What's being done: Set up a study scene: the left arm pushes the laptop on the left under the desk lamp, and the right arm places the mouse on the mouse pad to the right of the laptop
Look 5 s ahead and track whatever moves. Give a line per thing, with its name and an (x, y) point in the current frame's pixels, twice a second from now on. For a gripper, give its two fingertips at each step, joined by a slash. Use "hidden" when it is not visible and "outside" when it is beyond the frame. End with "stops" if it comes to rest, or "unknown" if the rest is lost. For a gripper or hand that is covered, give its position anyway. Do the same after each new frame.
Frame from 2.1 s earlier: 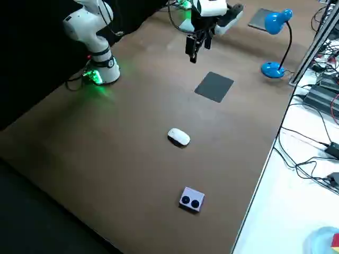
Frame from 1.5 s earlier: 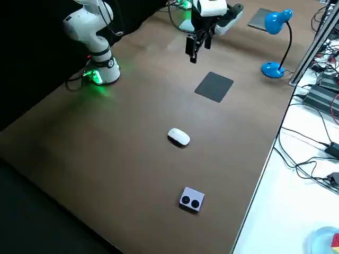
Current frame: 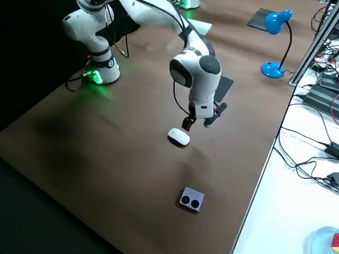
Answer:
white computer mouse: (179, 137) (179, 137) (179, 137) (179, 137) (179, 137) (179, 137) (180, 137) (190, 125) (206, 105) (222, 84) (224, 85)
closed gray laptop: (266, 21) (266, 21) (266, 21) (266, 21) (266, 22) (263, 25) (259, 29) (255, 33) (250, 39) (245, 44) (239, 49)
left gripper: (186, 130)/(197, 117) (179, 139)/(191, 126) (175, 144)/(186, 131) (176, 144)/(185, 133) (176, 144)/(183, 134) (177, 143)/(183, 134) (177, 143)/(184, 134) (188, 131)/(194, 122) (205, 110)/(210, 102) (222, 89)/(227, 81) (225, 90)/(229, 82)
right gripper: outside outside (272, 7)/(282, 9) (273, 10)/(279, 11) (273, 13)/(277, 14) (271, 16)/(273, 17) (267, 19)/(270, 20) (262, 23)/(265, 24) (257, 28)/(260, 29) (252, 34)/(255, 34) (248, 38)/(250, 39)

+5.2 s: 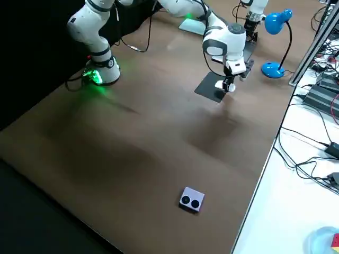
left gripper: (225, 91)/(230, 83) (221, 92)/(227, 84) (220, 92)/(226, 83) (222, 90)/(231, 79) (226, 87)/(236, 75) (225, 80)/(236, 67) (209, 67)/(223, 55) (193, 54)/(209, 43) (193, 52)/(209, 40) (194, 51)/(209, 38) (195, 50)/(209, 37)
right gripper: (246, 40)/(248, 41) (244, 42)/(246, 42) (245, 37)/(249, 38) (250, 22)/(259, 26) (254, 13)/(265, 18) outside outside outside outside outside outside

